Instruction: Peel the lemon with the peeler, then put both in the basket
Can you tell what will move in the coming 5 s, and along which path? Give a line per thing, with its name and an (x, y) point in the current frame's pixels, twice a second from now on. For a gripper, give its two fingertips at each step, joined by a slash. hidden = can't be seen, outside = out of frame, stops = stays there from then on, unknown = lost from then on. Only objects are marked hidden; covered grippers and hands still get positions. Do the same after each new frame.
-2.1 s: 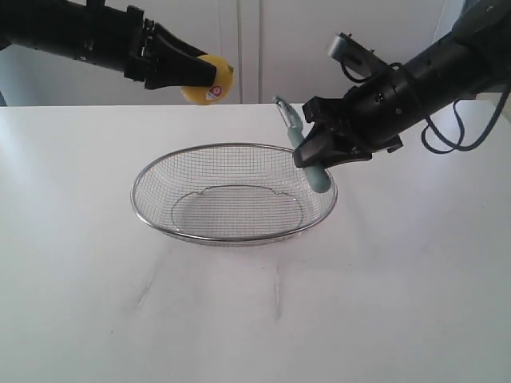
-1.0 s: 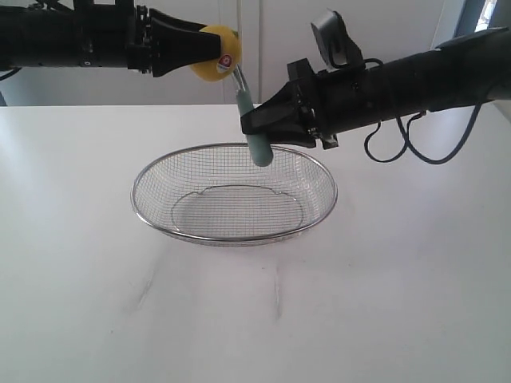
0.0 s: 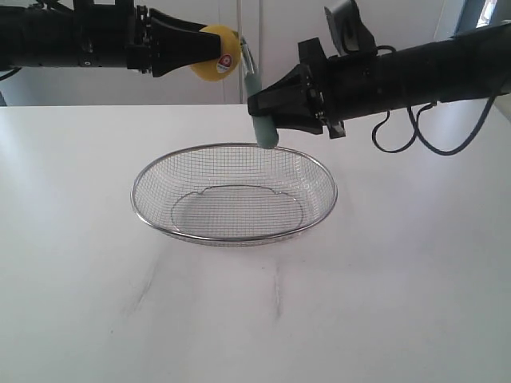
teal peeler: (258, 95) (260, 97) (255, 104) (246, 112) (249, 102) (253, 93) (252, 103) (248, 108) (254, 102) (260, 96) (256, 99)
robot's right gripper: (249, 110)/(257, 122) (254, 96)/(262, 108) (248, 119)/(255, 131) (239, 125)/(247, 136) (238, 115)/(246, 127) (245, 103)/(252, 116) (245, 106)/(252, 118) (236, 124)/(244, 136) (234, 128)/(242, 140) (251, 115)/(258, 127) (252, 91)/(259, 104)

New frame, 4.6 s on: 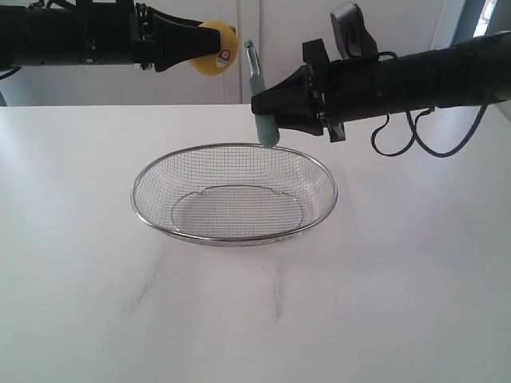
yellow lemon: (213, 49) (213, 49) (214, 49) (214, 50) (213, 54) (212, 58) (212, 58) (212, 58) (212, 58) (201, 71) (180, 89)
teal peeler: (261, 95) (255, 100) (249, 105) (244, 105) (249, 90) (254, 74) (259, 94) (272, 115) (293, 128) (304, 149) (307, 166)
robot's left gripper: (209, 39)/(220, 39) (209, 39)/(220, 39) (211, 39)/(220, 39) (211, 39)/(220, 39) (211, 49)/(220, 51) (209, 49)/(220, 51) (209, 49)/(220, 50) (209, 49)/(220, 50) (209, 51)/(220, 48) (207, 54)/(220, 44) (172, 86)/(196, 79)
robot's right gripper: (252, 108)/(259, 120) (252, 92)/(259, 105) (236, 120)/(244, 132) (236, 120)/(244, 132) (246, 100)/(254, 112) (247, 89)/(254, 102) (250, 105)/(258, 116) (264, 131)/(274, 139) (291, 144)/(304, 150) (306, 178)/(323, 180) (303, 185)/(321, 186)

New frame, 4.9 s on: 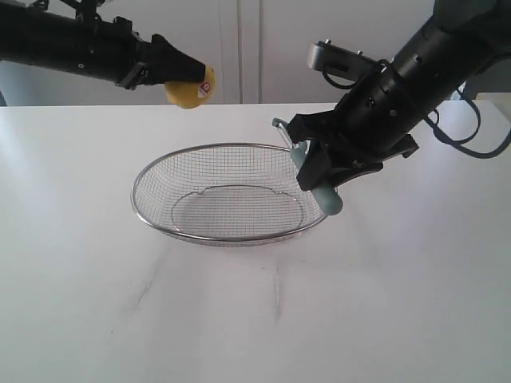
yellow lemon: (190, 85) (141, 102) (92, 119) (72, 126) stops
teal peeler: (308, 168) (300, 158) (292, 148) (277, 151) (262, 162) (258, 172) (257, 181) (257, 189) (259, 192) (256, 197) (256, 197)
robot's left gripper: (182, 82)/(204, 72) (104, 104)/(139, 107) (63, 120)/(104, 124) (59, 117)/(102, 122) stops
robot's right gripper: (303, 185)/(321, 186) (305, 174)/(323, 174) (293, 160)/(309, 158) (275, 167)/(290, 164) (264, 169)/(277, 161) (270, 199)/(277, 188) (269, 205)/(275, 194) (270, 206)/(277, 194) (274, 206)/(282, 193) (271, 209)/(284, 189) (261, 177)/(281, 161)

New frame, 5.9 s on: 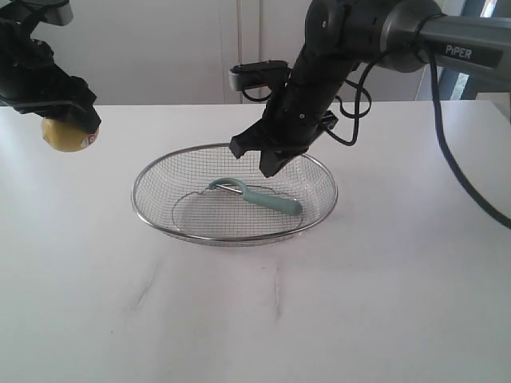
yellow lemon: (69, 130) (69, 130) (69, 130) (77, 131) (97, 132) (117, 134) (140, 142) (166, 159) (192, 176) (197, 194) (198, 198)
robot's left gripper: (57, 121)/(99, 126) (57, 121)/(99, 126) (57, 121)/(99, 126) (57, 120)/(99, 126) (60, 119)/(102, 123) (85, 119)/(126, 123) (132, 129)/(171, 136) (164, 127)/(202, 134) (183, 167)/(217, 174) (187, 190)/(220, 198) (188, 188)/(221, 196)
robot's right gripper: (268, 173)/(268, 173) (314, 142)/(314, 142) (399, 130)/(399, 130) (414, 129)/(414, 129) stops

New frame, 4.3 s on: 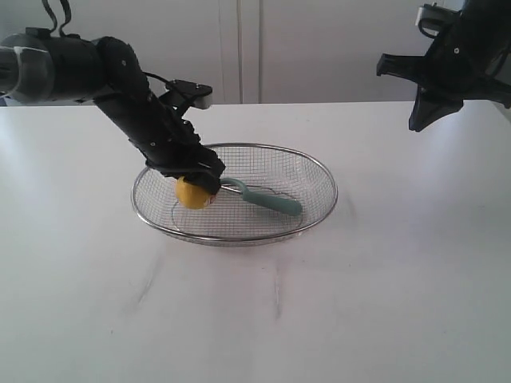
yellow lemon: (196, 191) (198, 198) stops
robot's left gripper: (186, 181)/(220, 188) (188, 188)/(221, 196) (188, 188)/(221, 196) (185, 186)/(226, 196) (186, 184)/(226, 195) (188, 150)/(220, 159) (188, 155)/(190, 155) (158, 149)/(161, 150) (72, 138)/(75, 138) (56, 146)/(59, 145) (58, 141)/(61, 140)

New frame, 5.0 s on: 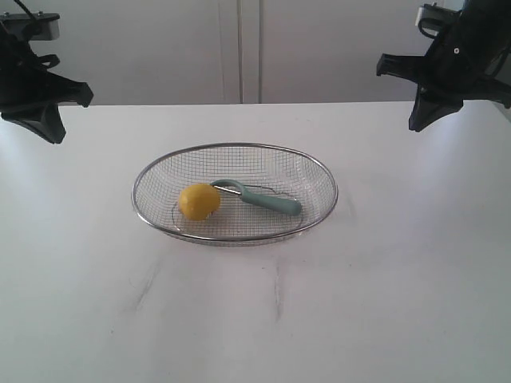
robot's left gripper: (58, 141)/(61, 140) (58, 114)/(61, 113) (46, 106)/(49, 106) (19, 124)/(23, 124) outside outside outside outside outside outside outside

